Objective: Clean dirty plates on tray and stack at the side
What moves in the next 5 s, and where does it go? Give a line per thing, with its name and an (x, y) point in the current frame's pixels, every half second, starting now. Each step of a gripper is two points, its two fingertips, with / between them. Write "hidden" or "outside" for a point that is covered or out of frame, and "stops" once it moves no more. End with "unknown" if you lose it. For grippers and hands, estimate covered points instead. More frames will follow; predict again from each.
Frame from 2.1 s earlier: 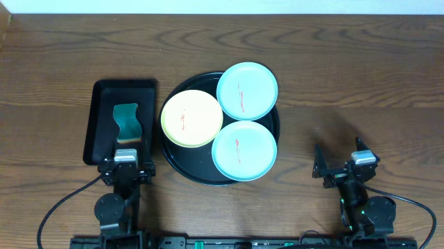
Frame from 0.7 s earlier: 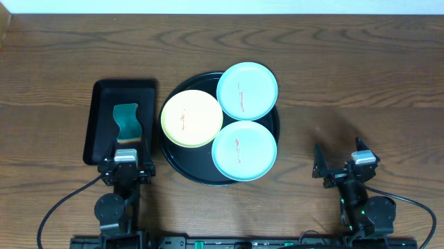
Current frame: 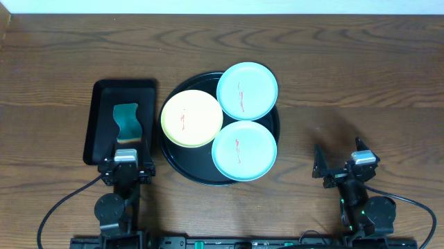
robot's left gripper: (115, 143)/(145, 142) (115, 143)/(145, 142) (115, 143)/(145, 142) (115, 143)/(145, 142) (115, 143)/(145, 142) (120, 141)/(150, 142) (120, 118)/(151, 124) (117, 107)/(147, 108) (124, 101)/(151, 101) (90, 102)/(120, 96) (89, 110)/(118, 104)
robot's right gripper: (317, 145)/(355, 139) (317, 145)/(355, 139) (317, 145)/(355, 139) (317, 145)/(355, 139) (319, 144)/(357, 139) (319, 142)/(358, 136) (329, 124)/(375, 113) (310, 91)/(348, 81) (280, 75)/(302, 70) (228, 93)/(240, 93) (220, 112)/(227, 112)

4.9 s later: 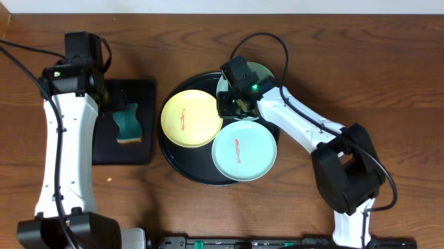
green sponge: (128, 122) (128, 122) (128, 122) (128, 122) (129, 122) (133, 113) (153, 104) (181, 113) (185, 111) (187, 109) (188, 115)
robot's left gripper: (88, 109)/(117, 102) (93, 115)/(121, 109) (97, 119)/(124, 114) (111, 119)/(128, 115) (126, 122)/(132, 121) (123, 112)/(125, 112) (160, 93)/(162, 93) (182, 116)/(184, 116) (187, 99)/(188, 99) (183, 116)/(185, 116) (184, 120)/(186, 120)
robot's right gripper: (220, 110)/(229, 110) (221, 116)/(225, 116) (221, 118)/(221, 118) stops

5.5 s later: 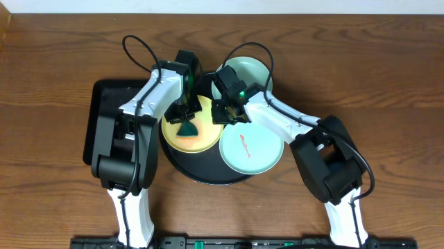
green sponge: (188, 121) (198, 118) (181, 121) (187, 118) (178, 105) (139, 92) (131, 99) (131, 101) (132, 103) stops
yellow plate: (193, 124) (192, 123) (192, 123) (192, 122) (192, 122) (191, 118) (192, 108) (201, 97) (203, 96) (221, 98) (262, 95)
robot's left gripper: (184, 120)/(185, 120) (198, 117)/(199, 117) (175, 121)/(177, 120) (188, 115)/(190, 115) (179, 96)/(180, 96) (126, 88)/(128, 87) (126, 97)/(128, 96) (127, 98)/(128, 97) stops
robot's right gripper: (221, 117)/(221, 117) (222, 117)/(222, 117) (222, 117)/(222, 117) (222, 117)/(222, 117) (222, 117)/(222, 117) (221, 113)/(221, 113) (217, 95)/(217, 95) (219, 92)/(219, 92) (220, 94)/(220, 94) (233, 94)/(233, 94) (327, 85)/(327, 85)

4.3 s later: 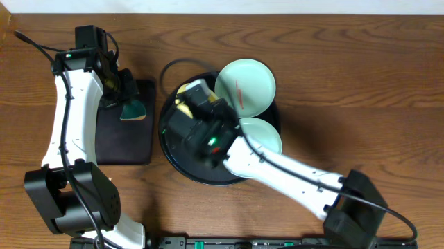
green sponge: (132, 103) (132, 105) (132, 105) (132, 105) (132, 105) (132, 105) (132, 105) (134, 105) (142, 104) (164, 111) (193, 129)
yellow plate: (201, 104) (250, 91) (279, 102) (307, 113) (312, 117) stops
mint green plate: (249, 147) (249, 147) (249, 147) (249, 147) (249, 147) (249, 147) (249, 148) (242, 146) (221, 142) (209, 142) (208, 141)
robot's left gripper: (127, 98)/(128, 97) (127, 100)/(129, 100) (127, 100)/(129, 100) (127, 100)/(129, 100) (127, 100)/(129, 99) (127, 100)/(129, 100) (127, 100)/(129, 100) (127, 100)/(129, 100) (137, 98)/(139, 98) (163, 102)/(165, 101) (192, 131)/(193, 130)
robot's right gripper: (222, 102)/(222, 102) (289, 83)/(289, 83) (351, 95)/(351, 95) (346, 117)/(346, 117) (336, 110)/(348, 113) (290, 130)/(305, 131) (276, 142)/(287, 142) (278, 145)/(278, 145) (246, 133)/(246, 133) (238, 139)/(238, 139) (238, 138)/(238, 138)

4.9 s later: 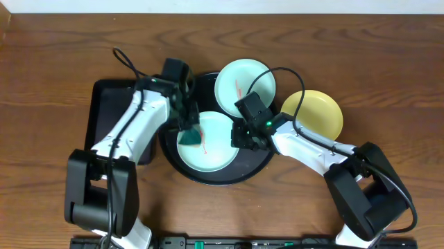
green sponge: (190, 128) (206, 133) (210, 137) (200, 138) (194, 137) (189, 135) (161, 108) (143, 99) (138, 100) stops
robot's left gripper: (188, 126)/(190, 125) (201, 141)/(203, 141) (207, 136)/(209, 135) (198, 141)/(200, 140) (203, 137)/(204, 136) (185, 132)/(187, 132) (171, 93)/(173, 92) (131, 91)/(132, 90) stops
robot's right gripper: (238, 139)/(238, 139) (238, 139)/(238, 139) (238, 139)/(238, 139) (238, 139)/(238, 139) (238, 139)/(238, 139) (236, 138)/(236, 138) (237, 137)/(237, 137) (249, 126)/(254, 125) (234, 135)/(242, 135) (235, 137)/(236, 137) (235, 137)/(235, 137)

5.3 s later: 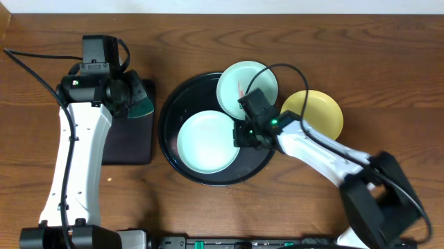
mint green plate: (209, 142) (228, 130) (237, 115) (245, 104) (243, 112) (269, 110) (322, 111) (313, 119) stops
robot's right gripper: (240, 137)/(240, 137) (262, 122)/(262, 122) (264, 114)/(264, 114) (266, 107)/(266, 107) (261, 117)/(261, 117) (311, 108)/(311, 108) (356, 121)/(356, 121) (333, 119)/(352, 127) (295, 74)/(330, 77) (274, 85)/(291, 85) (273, 85)/(278, 85)

